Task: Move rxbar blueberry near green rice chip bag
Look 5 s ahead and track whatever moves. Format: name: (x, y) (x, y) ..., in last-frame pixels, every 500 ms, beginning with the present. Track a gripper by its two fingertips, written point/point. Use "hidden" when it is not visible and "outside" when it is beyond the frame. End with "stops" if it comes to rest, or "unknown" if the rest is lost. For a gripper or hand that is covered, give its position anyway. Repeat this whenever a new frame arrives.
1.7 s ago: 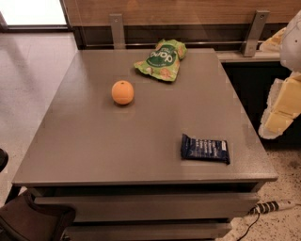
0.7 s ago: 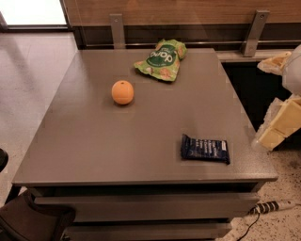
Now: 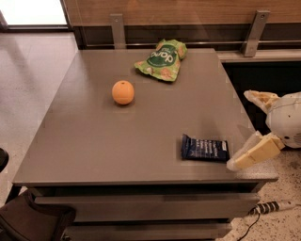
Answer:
white gripper with yellow fingers: (245, 94)/(230, 166) (233, 97)/(215, 166) (226, 102)/(206, 169) (221, 106)/(200, 172) (215, 108)/(193, 172) (212, 111)/(188, 172) (211, 117)/(190, 172) (202, 128)/(189, 170) (197, 136)/(189, 166) (197, 136)/(189, 163) (196, 137)/(188, 160)

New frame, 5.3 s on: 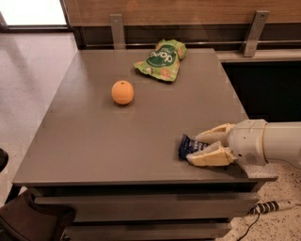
dark blue rxbar blueberry bar: (203, 152) (203, 152) (203, 152) (213, 133) (219, 114) (223, 89) (221, 63) (216, 52) (212, 52) (208, 52) (205, 59)
white gripper with yellow fingers: (196, 138)/(188, 158) (196, 138)/(188, 158) (196, 138)/(188, 158) (204, 118)/(195, 138) (209, 98)/(199, 120) (214, 74)/(204, 95) (213, 48)/(203, 68) (210, 38)/(199, 58) (205, 38)/(195, 57) (202, 40)/(193, 57) (199, 48)/(191, 63)

